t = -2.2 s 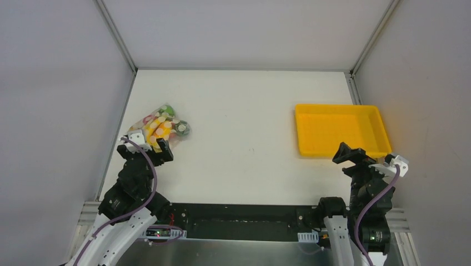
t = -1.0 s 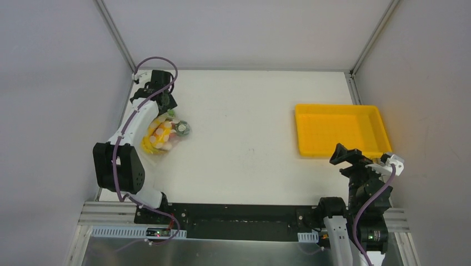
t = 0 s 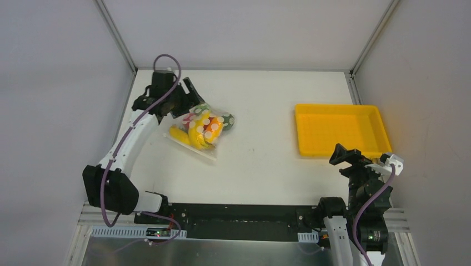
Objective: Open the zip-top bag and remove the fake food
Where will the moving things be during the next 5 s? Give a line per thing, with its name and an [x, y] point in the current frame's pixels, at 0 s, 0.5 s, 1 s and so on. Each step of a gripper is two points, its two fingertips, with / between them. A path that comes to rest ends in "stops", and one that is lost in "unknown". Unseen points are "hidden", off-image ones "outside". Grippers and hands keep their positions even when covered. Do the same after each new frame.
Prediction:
polka-dot zip-top bag: [199, 132] [199, 132] [205, 133] [211, 136] [210, 137] [210, 137] [213, 137] [218, 139] [224, 140] [226, 140] [228, 140]
yellow toy corn: [179, 136] [179, 136] [189, 144] [206, 153] [211, 154] [211, 154] [214, 155] [220, 157] [226, 159] [228, 159] [232, 158]
toy banana bunch: [199, 132] [199, 132] [205, 133] [213, 133] [214, 133] [214, 133] [216, 134] [222, 135] [227, 137] stops
orange toy fruit: [213, 129] [213, 129] [217, 126] [221, 122] [221, 120] [221, 120] [223, 121] [229, 123] [235, 124] stops
red toy fruit: [189, 120] [189, 120] [192, 129] [197, 140] [197, 140] [197, 140] [200, 141] [205, 143] [211, 145] [213, 146] [216, 147]
green toy fruit: [201, 109] [201, 109] [197, 115] [191, 124] [189, 127] [189, 127] [192, 128] [197, 129] [203, 131] [204, 132] [206, 135]
robot's left gripper: [187, 110]/[202, 101] [168, 112]/[182, 103] [180, 133]/[192, 123] [199, 151]/[211, 144] [191, 163]/[204, 156] [189, 170]/[202, 163] [195, 173]/[207, 165] [208, 167]/[215, 161] [211, 170]/[217, 166] [215, 169]/[216, 168] [218, 167]/[218, 167]
robot's right gripper: [339, 144]/[360, 155] [338, 144]/[359, 155] [332, 135]/[353, 145] [293, 132]/[304, 142] [252, 139]/[260, 148] [239, 131]/[243, 139] [245, 132]/[245, 132] [253, 135]/[253, 135] [254, 136]/[254, 136] [254, 136]/[254, 136] [255, 134]/[259, 141]

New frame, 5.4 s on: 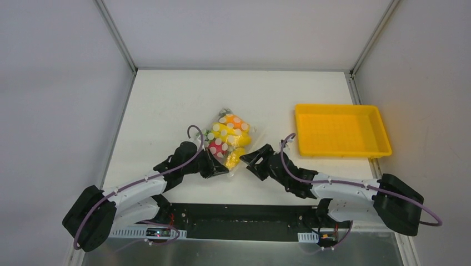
polka-dot zip-top bag: [230, 140] [231, 140] [232, 140] [232, 140] [233, 144] [234, 149] [231, 148] [230, 144] [233, 148] stops
yellow toy corn: [235, 158] [237, 158] [238, 158] [238, 158] [237, 162] [234, 166] [225, 166] [224, 160] [230, 167] hidden hidden
toy banana bunch: [231, 136] [231, 136] [232, 137] [232, 137] [233, 140] [234, 145] [235, 146] [232, 141] stops
orange toy fruit: [236, 123] [236, 123] [236, 123] [236, 123] [238, 127] [241, 133] [246, 137] [242, 132] stops
robot's left gripper: [228, 169]/[228, 169] [232, 170]/[232, 170] [232, 171]/[232, 171] [232, 171]/[232, 171] [231, 173]/[231, 173] [224, 177]/[224, 177] [205, 172]/[205, 172] [197, 166]/[204, 165] [195, 155]/[214, 163] [227, 149]/[243, 165] [232, 149]/[245, 164]
robot's right gripper: [241, 157]/[247, 165] [236, 169]/[239, 173] [234, 172]/[236, 175] [233, 175]/[234, 176] [235, 175]/[236, 176] [245, 170]/[246, 170] [267, 155]/[267, 155] [264, 139]/[268, 143] [272, 141]/[285, 152] [289, 148]/[302, 159] [292, 154]/[304, 166]

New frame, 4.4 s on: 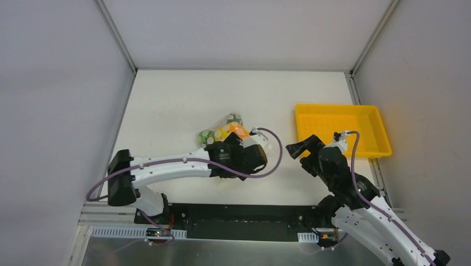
yellow toy corn: hidden hidden hidden [231, 165] hidden [240, 169] [241, 168] [242, 169] [243, 169] [241, 163] [248, 160]
red toy fruit: hidden hidden [215, 153] [215, 153] [215, 153] [216, 157] [217, 158] [219, 161] [222, 163] [217, 159] [214, 157]
green toy fruit: [208, 137] [208, 137] [208, 137] [207, 137] [207, 139] [208, 140] [208, 141] hidden [208, 155] [203, 153] [199, 151]
robot's left gripper: [224, 149]/[241, 165] [232, 148]/[245, 164] [234, 149]/[245, 163] [232, 151]/[240, 160] [235, 156]/[235, 156] [236, 154]/[236, 154] [238, 157]/[239, 157] [239, 156]/[240, 157] [244, 160]/[245, 161] [236, 151]/[237, 152] [232, 148]/[233, 148]
robot's right gripper: [288, 146]/[301, 158] [291, 154]/[303, 166] [293, 156]/[304, 169] [294, 158]/[304, 172] [284, 158]/[293, 169] [266, 160]/[272, 168] [247, 164]/[254, 170] [241, 161]/[248, 169] [240, 164]/[248, 172] [236, 159]/[243, 164] [246, 156]/[252, 161]

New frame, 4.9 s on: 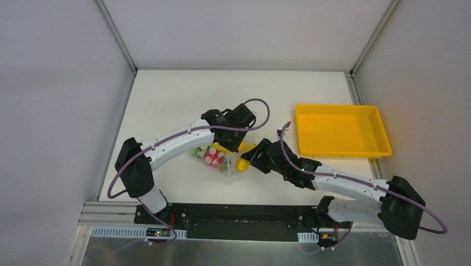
polka-dot zip-top bag: [224, 149] [224, 149] [224, 149] [224, 149] [224, 149] [221, 148] [216, 147] stops
yellow toy corn: [247, 160] [276, 145] [307, 128] [316, 122] stops
toy banana bunch: [228, 145] [228, 145] [228, 145] [228, 145] [228, 145] [226, 144] [223, 143] [222, 143] [219, 143] [221, 144] [227, 147]
robot's left gripper: [232, 148]/[233, 148] [231, 147]/[232, 147] [231, 147]/[231, 147] [231, 146]/[231, 146] [231, 146]/[231, 147] [227, 142]/[227, 143] [224, 139]/[225, 140] [224, 139]/[225, 140] [223, 139]/[224, 139] [221, 137]/[222, 137] [220, 136]/[221, 136]
robot's right gripper: [243, 156]/[250, 161] [280, 130]/[287, 136] [316, 121]/[320, 130] [312, 109]/[319, 125] [299, 108]/[307, 123] [254, 145]/[269, 142] [236, 162]/[246, 145] [234, 155]/[242, 139] [230, 150]/[235, 140] [230, 151]/[235, 142] [236, 151]/[240, 143]

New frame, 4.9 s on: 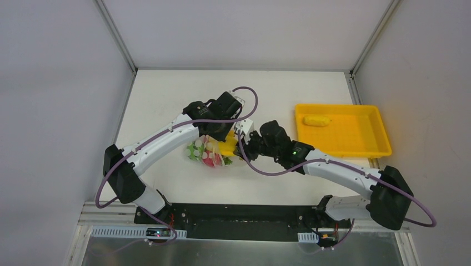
toy banana bunch: [226, 146] [233, 150] [245, 147] [280, 127] [335, 115] [344, 124] [353, 132] hidden [358, 137] stops
robot's right gripper: [234, 151]/[239, 143] [240, 152]/[245, 145] [249, 148]/[255, 142] [287, 127]/[296, 126] [334, 118]/[341, 124] [357, 125]/[360, 132] [359, 129]/[364, 145] [343, 122]/[351, 138] [274, 126]/[284, 135] [237, 142]/[247, 146] [226, 150]/[236, 154]

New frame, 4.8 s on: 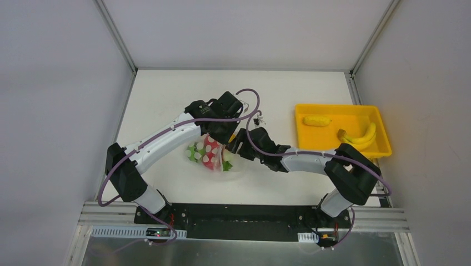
white toy radish with green leaves: [227, 155] [228, 155] [228, 155] [228, 155] [232, 153] [235, 151] [237, 149] [245, 145] [274, 141] [310, 138] [325, 134]
orange toy fruit: [230, 137] [231, 138] [232, 139] [231, 138] [219, 137] [210, 136] [211, 138] [222, 146] [227, 149] stops
green toy fruit: [196, 151] [196, 151] [196, 151] [196, 152] [198, 162] [199, 169] [199, 168] stops
robot's right gripper: [227, 147]/[237, 151] [232, 144]/[245, 149] [240, 142]/[251, 146] [229, 150]/[240, 153] [225, 148]/[235, 151] [224, 151]/[232, 153] [229, 148]/[238, 149] [239, 144]/[248, 145] [266, 139]/[275, 142] [321, 128]/[328, 137] [325, 129]/[330, 140]

